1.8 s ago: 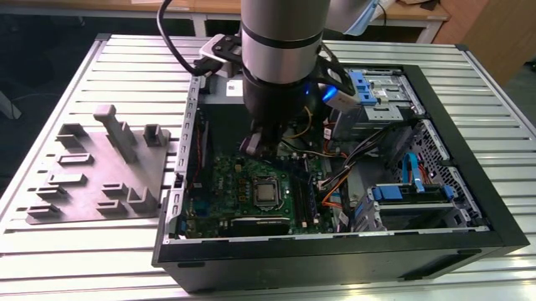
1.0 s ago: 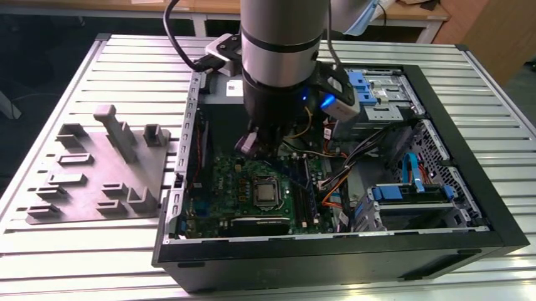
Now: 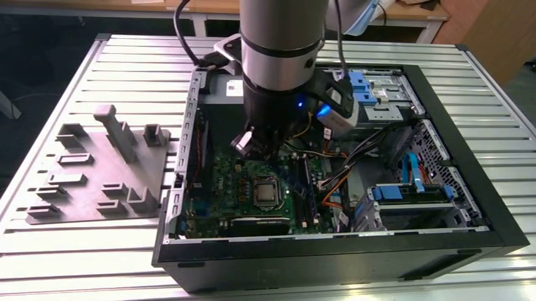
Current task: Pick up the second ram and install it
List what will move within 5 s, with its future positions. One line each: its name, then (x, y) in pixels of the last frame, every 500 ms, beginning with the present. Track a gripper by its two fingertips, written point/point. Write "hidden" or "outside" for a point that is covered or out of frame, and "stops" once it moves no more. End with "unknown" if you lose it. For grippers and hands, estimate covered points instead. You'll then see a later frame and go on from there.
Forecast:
dark blue RAM stick: (272, 164) (273, 165) (273, 166) (273, 166) (274, 167) (278, 168) (282, 169) (286, 170) stops
gripper: (272, 165)/(271, 165) (272, 166)/(272, 166) (273, 167)/(272, 167) (273, 168)/(273, 168) (274, 169)/(273, 169) (275, 170)/(274, 170) (281, 170)/(280, 170) (284, 170)/(283, 171) stops

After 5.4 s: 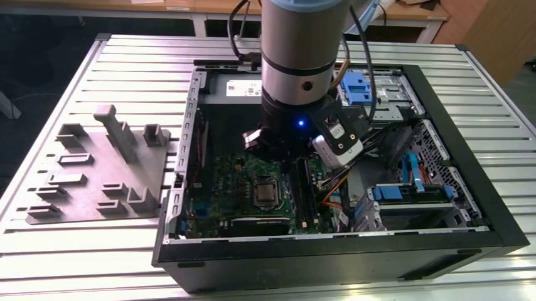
dark blue RAM stick: (290, 171) (292, 171) (294, 172) (296, 173) (298, 174) (299, 175) (300, 176) (301, 176) stops
gripper: (287, 172)/(286, 173) (288, 173)/(287, 173) (292, 174)/(291, 174) (293, 174)/(292, 175) (295, 175)/(294, 175) (299, 176)/(298, 176) (301, 177)/(301, 177) stops

